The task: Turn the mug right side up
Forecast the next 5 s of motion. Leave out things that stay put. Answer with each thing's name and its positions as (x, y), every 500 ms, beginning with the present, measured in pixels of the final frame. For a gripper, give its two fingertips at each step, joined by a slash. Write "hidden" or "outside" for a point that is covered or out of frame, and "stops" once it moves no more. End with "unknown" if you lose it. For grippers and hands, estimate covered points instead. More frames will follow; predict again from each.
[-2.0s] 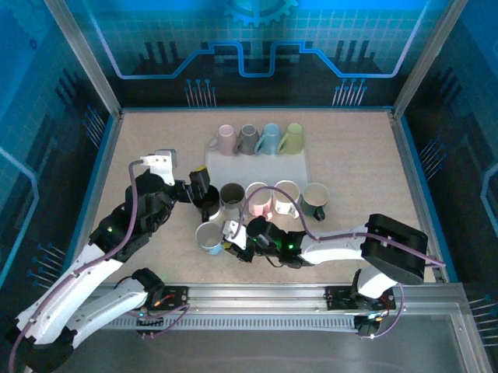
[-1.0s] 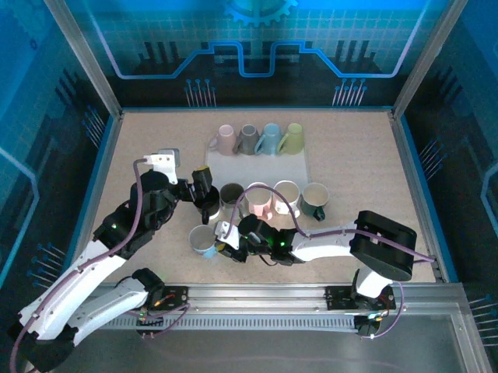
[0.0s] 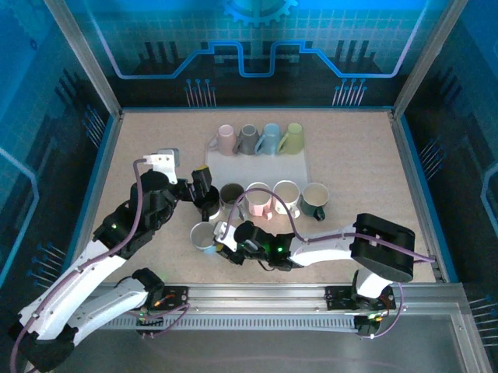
pale pink mug: (224, 140) (224, 140) (224, 140) (224, 140) (224, 140) (224, 140) (224, 140) (223, 140) (220, 142) (210, 126) (195, 99)
robot's left gripper: (174, 166)/(205, 166) (174, 166)/(205, 166) (174, 166)/(205, 166) (200, 163)/(230, 162) (209, 133)/(238, 136) (213, 123)/(237, 130) (212, 122)/(233, 131) (216, 128)/(233, 136) (217, 129)/(231, 135) (206, 110)/(222, 114) (180, 88)/(198, 85)
robot's right gripper: (218, 246)/(221, 239) (213, 259)/(218, 247) (210, 265)/(214, 251) (229, 225)/(237, 212) (269, 200)/(281, 191) (269, 213)/(280, 203) (265, 217)/(276, 206) (263, 218)/(273, 207) (262, 218)/(272, 208) (267, 212)/(278, 203) (262, 205)/(272, 198)

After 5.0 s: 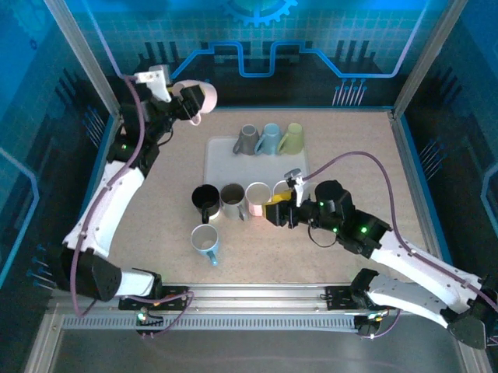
pale pink mug: (195, 99) (227, 121) (239, 135) (241, 143) (254, 166) (255, 221) (247, 235) (238, 237) (233, 238) stops
robot's left gripper: (180, 87)/(198, 84) (216, 113)/(220, 108) (232, 121)/(231, 120) (232, 127)/(230, 126) (213, 147)/(219, 150) (192, 178)/(211, 182) (191, 182)/(213, 188) stops
robot's right gripper: (263, 205)/(272, 198) (242, 181)/(251, 178) (235, 161)/(239, 160) (239, 156)/(239, 156) (257, 177)/(258, 176) (268, 237)/(271, 234) (260, 251)/(263, 248) (249, 249)/(251, 246) (242, 249)/(247, 244) (237, 257)/(245, 247) (231, 261)/(244, 247)

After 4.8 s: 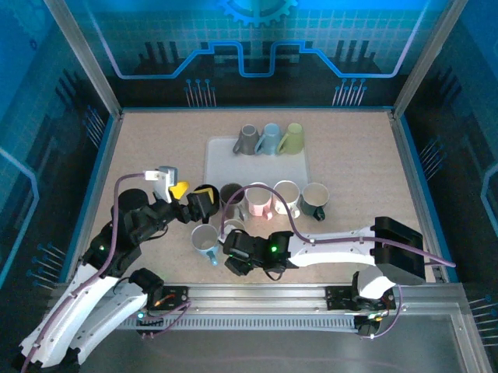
gray mug with white interior: (247, 140) (247, 140) (247, 140) (247, 140) (247, 140) (247, 140) (245, 139) (235, 112) (240, 107) (258, 136) (256, 147)
robot's left gripper: (190, 183)/(212, 189) (196, 182)/(219, 186) (223, 148)/(250, 149) (227, 123)/(250, 132) (237, 119)/(254, 131) (243, 127)/(257, 137) (246, 127)/(256, 135) (226, 92)/(241, 99) (220, 99)/(228, 98) (243, 127)/(244, 129) (243, 139)/(243, 143)
robot's right gripper: (231, 261)/(241, 249) (242, 258)/(258, 241) (270, 217)/(290, 205) (285, 214)/(304, 204) (283, 214)/(301, 205) (279, 214)/(297, 205) (279, 214)/(297, 206) (288, 213)/(306, 206) (279, 205)/(293, 198) (260, 186)/(267, 181) (258, 172)/(259, 167)

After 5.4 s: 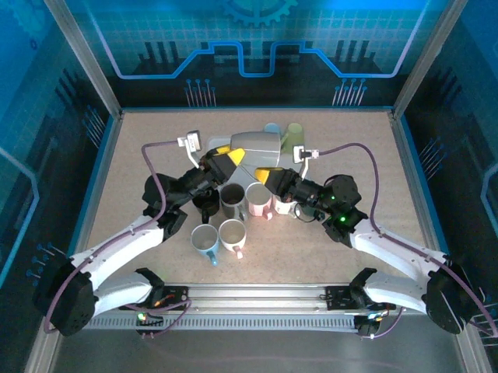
gray mug with white interior: (256, 152) (266, 175) (277, 214) (271, 233) (266, 235) (262, 235) stops
robot's left gripper: (243, 145)/(242, 149) (210, 160)/(221, 167) (191, 179)/(213, 190) (192, 183)/(216, 194) (192, 183)/(215, 195) (192, 184)/(215, 195) (193, 184)/(216, 195) (195, 184)/(219, 196) (196, 184)/(219, 196) (196, 184)/(219, 196) (202, 179)/(227, 187)
robot's right gripper: (256, 170)/(256, 170) (271, 189)/(273, 188) (289, 233)/(291, 231) (283, 247)/(286, 245) (276, 254)/(278, 252) (270, 254)/(274, 251) (268, 254)/(276, 248) (268, 251)/(274, 246) (269, 249)/(274, 246) (264, 251)/(275, 243) (264, 247)/(284, 231)

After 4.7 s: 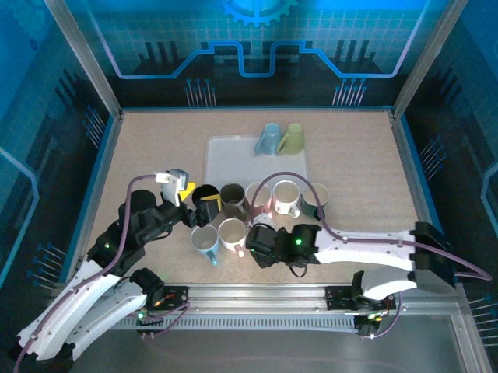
light blue mug with white interior: (269, 139) (269, 139) (269, 139) (269, 139) (269, 139) (267, 138) (262, 135) (251, 102) (254, 124) (265, 148) (278, 163)
robot's left gripper: (196, 184)/(220, 195) (210, 176)/(237, 182) (252, 141)/(278, 152) (252, 127)/(274, 136) (260, 123)/(282, 129) (265, 132)/(280, 135) (260, 132)/(275, 135) (242, 91)/(258, 90) (249, 141)/(254, 132) (263, 146)/(259, 138) (274, 162)/(271, 154)
robot's right gripper: (259, 251)/(276, 239) (273, 231)/(294, 218) (287, 209)/(310, 200) (307, 201)/(330, 194) (306, 200)/(328, 194) (303, 202)/(325, 196) (305, 203)/(326, 196) (308, 204)/(327, 200) (291, 202)/(302, 203) (273, 187)/(279, 188) (273, 182)/(276, 182)

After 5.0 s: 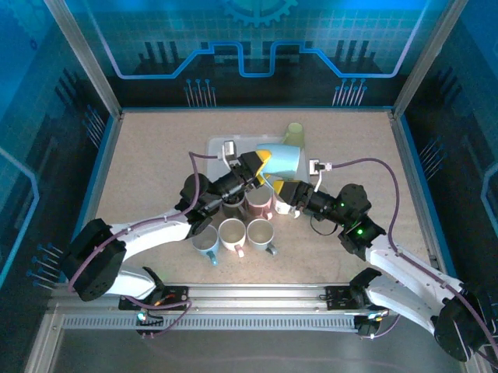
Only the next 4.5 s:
light blue mug with white interior: (278, 163) (280, 169) (301, 186) (303, 221) (295, 231) (291, 235) stops
robot's left gripper: (274, 162)/(271, 154) (273, 174)/(269, 163) (229, 177)/(242, 180) (223, 187)/(243, 195) (222, 188)/(243, 198) (222, 188)/(243, 198) (223, 189)/(243, 199) (223, 189)/(243, 199) (229, 190)/(251, 196) (263, 158)/(289, 163)
robot's right gripper: (273, 182)/(276, 182) (278, 188)/(279, 188) (306, 206)/(309, 205) (316, 241)/(319, 238) (306, 245)/(309, 243) (300, 249)/(303, 247) (299, 252)/(303, 249) (294, 253)/(305, 245) (291, 233)/(305, 225) (301, 191)/(317, 186)

